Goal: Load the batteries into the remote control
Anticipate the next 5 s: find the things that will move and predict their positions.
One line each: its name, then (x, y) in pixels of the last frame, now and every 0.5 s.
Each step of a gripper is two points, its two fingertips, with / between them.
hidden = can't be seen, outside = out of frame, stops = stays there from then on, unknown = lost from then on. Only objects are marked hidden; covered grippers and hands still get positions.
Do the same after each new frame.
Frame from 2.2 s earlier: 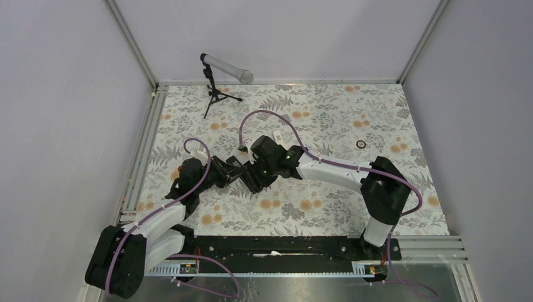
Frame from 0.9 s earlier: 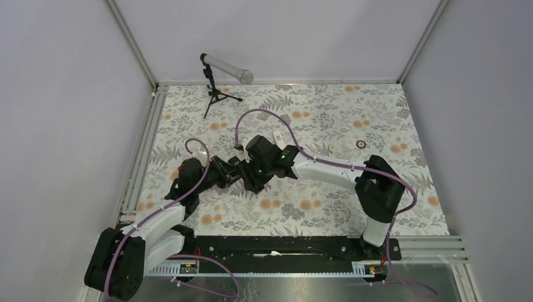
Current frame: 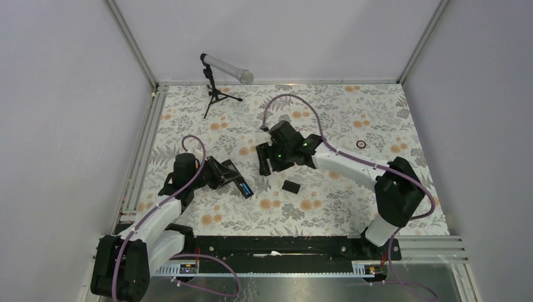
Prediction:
black battery cover: (291, 187) (290, 187) (290, 188) (289, 189) (289, 189) (288, 187) (285, 176) (270, 177) (264, 178) stops
robot's right gripper: (260, 173)/(275, 167) (294, 186)/(302, 179) (297, 186)/(306, 182) (295, 185)/(306, 184) (296, 188)/(305, 189) (297, 190)/(299, 190) (300, 176)/(300, 176) (277, 174)/(277, 174) (269, 178)/(269, 178) (268, 183)/(268, 183) (270, 183)/(270, 183)

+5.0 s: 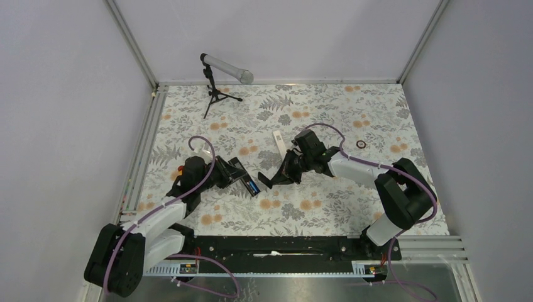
black battery cover: (265, 180) (270, 179) (275, 179) (277, 179) (277, 177) (275, 175) (275, 176) (274, 163) (268, 148) (265, 146) (263, 146)
robot's left gripper: (244, 173)/(246, 172) (254, 173)/(255, 171) (252, 177)/(255, 173) (242, 188)/(250, 173) (240, 176)/(252, 164) (264, 175)/(270, 172) (271, 176)/(272, 176) (269, 163)/(269, 163) (259, 148)/(259, 148) stops
robot's right gripper: (271, 183)/(271, 183) (275, 180)/(275, 180) (281, 180)/(281, 180) (282, 181)/(282, 181) (283, 177)/(283, 177) (281, 174)/(281, 174) (280, 175)/(280, 175) (282, 158)/(292, 165) (285, 147)/(291, 155) (275, 130)/(278, 136) (263, 148)/(265, 152)

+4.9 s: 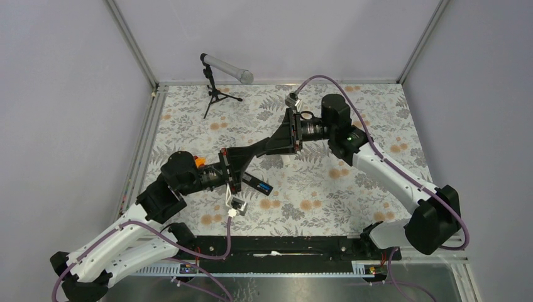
black battery cover: (263, 146) (264, 145) (265, 140) (266, 136) (269, 137) (266, 137) (261, 143) (261, 164) (260, 170) stops
robot's left gripper: (259, 149)/(259, 149) (257, 150)/(257, 150) (256, 142)/(256, 161) (226, 127)/(250, 147) (257, 140)/(265, 132) (267, 139)/(267, 139) (257, 144)/(257, 144) (256, 166)/(257, 166) (256, 171)/(256, 171) stops
robot's right gripper: (263, 147)/(266, 152) (263, 145)/(263, 147) (265, 141)/(265, 143) (271, 133)/(272, 134) (272, 133)/(273, 134) (273, 134)/(273, 135) (272, 139)/(281, 136) (264, 185)/(270, 162) (264, 184)/(269, 161) (261, 182)/(264, 164) (260, 184)/(263, 167)

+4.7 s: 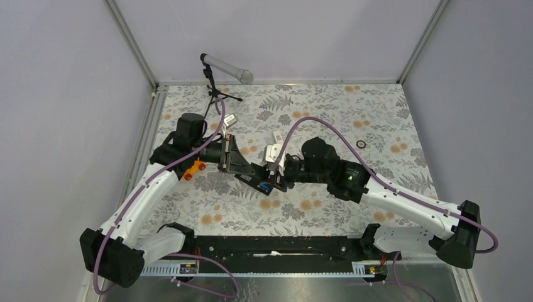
robot's left gripper: (256, 172)/(256, 172) (255, 172)/(256, 172) (255, 172)/(255, 172) (252, 173)/(258, 170) (226, 175)/(240, 165) (220, 181)/(231, 172) (215, 181)/(226, 173) stops
robot's right gripper: (261, 181)/(263, 168) (260, 182)/(262, 168) (260, 182)/(263, 166) (261, 181)/(264, 168) (271, 196)/(277, 186) (268, 197)/(274, 189) (266, 193)/(272, 185) stops

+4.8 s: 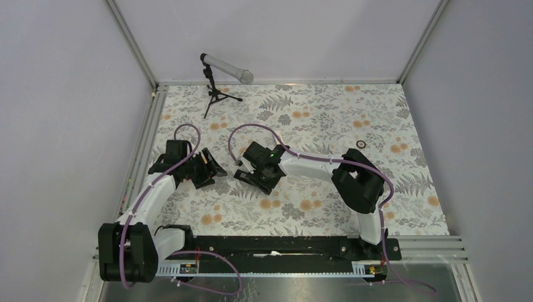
robot's left gripper: (215, 181)/(226, 173) (215, 181)/(226, 173) (215, 181)/(226, 173) (215, 181)/(226, 173) (209, 177)/(220, 168) (205, 179)/(217, 169) (213, 187)/(224, 176) (224, 192)/(231, 178) (233, 189)/(241, 174) (243, 186)/(249, 175) (249, 183)/(251, 178)
robot's right gripper: (266, 192)/(272, 184) (267, 192)/(272, 183) (267, 192)/(273, 181) (266, 191)/(273, 179) (261, 189)/(267, 178) (260, 187)/(265, 178) (260, 186)/(265, 178) (260, 187)/(266, 180) (257, 190)/(263, 184) stops

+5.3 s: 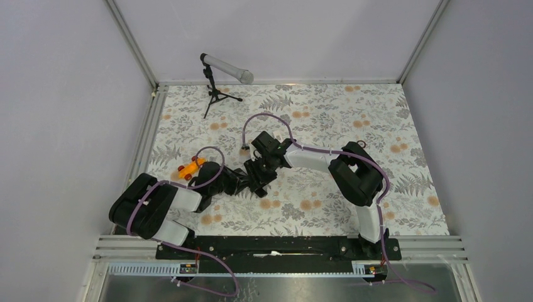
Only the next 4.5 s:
black remote control: (252, 183) (252, 183) (252, 183) (251, 184) (247, 184) (241, 181) (235, 177) (231, 175) stops
robot's left gripper: (250, 181)/(251, 179) (251, 181)/(252, 179) (251, 181)/(252, 178) (251, 183)/(252, 181) (249, 184)/(251, 181) (241, 176)/(243, 174) (234, 173)/(236, 172) stops
robot's right gripper: (252, 190)/(260, 187) (253, 190)/(260, 187) (253, 189)/(261, 185) (249, 183)/(260, 178) (255, 181)/(269, 174) (272, 190)/(289, 179) (272, 194)/(288, 183) (269, 195)/(281, 185) stops

